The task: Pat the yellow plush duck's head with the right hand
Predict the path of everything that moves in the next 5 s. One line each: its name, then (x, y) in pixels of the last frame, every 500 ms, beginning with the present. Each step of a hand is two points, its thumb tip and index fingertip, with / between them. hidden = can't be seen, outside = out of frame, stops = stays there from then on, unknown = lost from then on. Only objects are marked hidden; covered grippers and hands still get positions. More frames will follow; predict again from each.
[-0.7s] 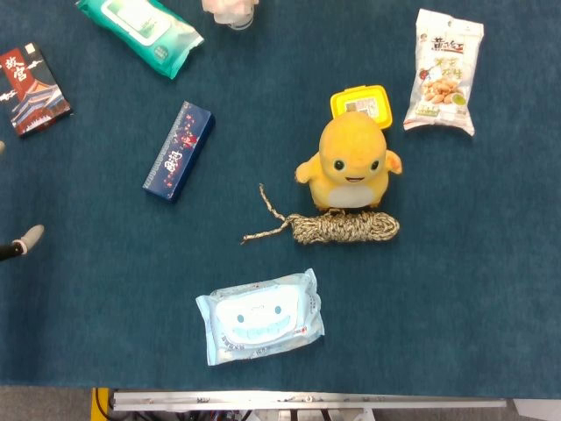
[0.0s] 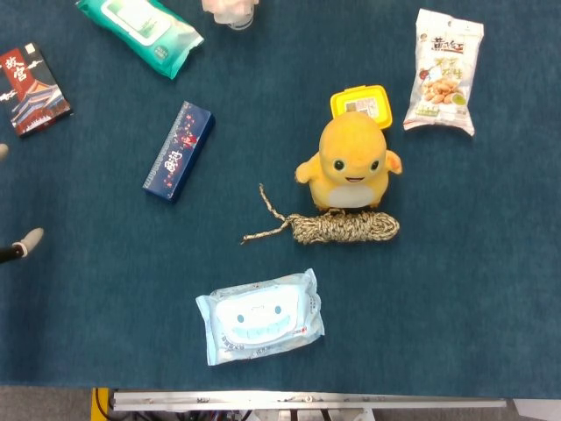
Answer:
left robot hand: (41, 231)/(6, 147) (43, 234)/(8, 150) (41, 236)/(6, 153) (33, 238)/(1, 157) (28, 240)/(0, 160) (31, 239)/(0, 158) (29, 239)/(0, 159) stops
right robot hand: outside outside (397, 186)/(381, 91) (337, 201)/(310, 115) (323, 203)/(297, 122) (334, 175)/(315, 91) (330, 199)/(303, 111) (334, 189)/(311, 105) (341, 168)/(325, 88) (339, 175)/(320, 89) (334, 192)/(309, 107)

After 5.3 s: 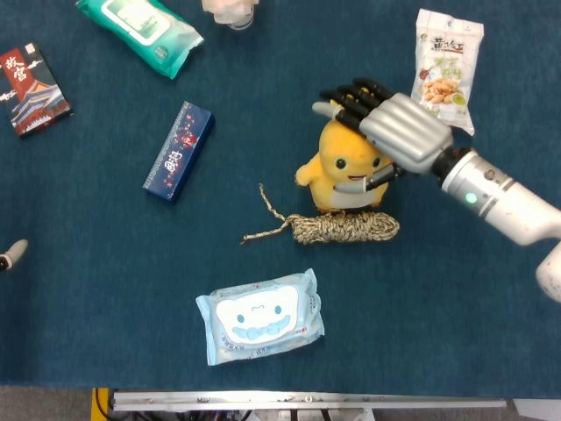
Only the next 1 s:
right robot hand: (336, 188)/(314, 107) (357, 149)/(345, 68) (478, 150)/(481, 50)

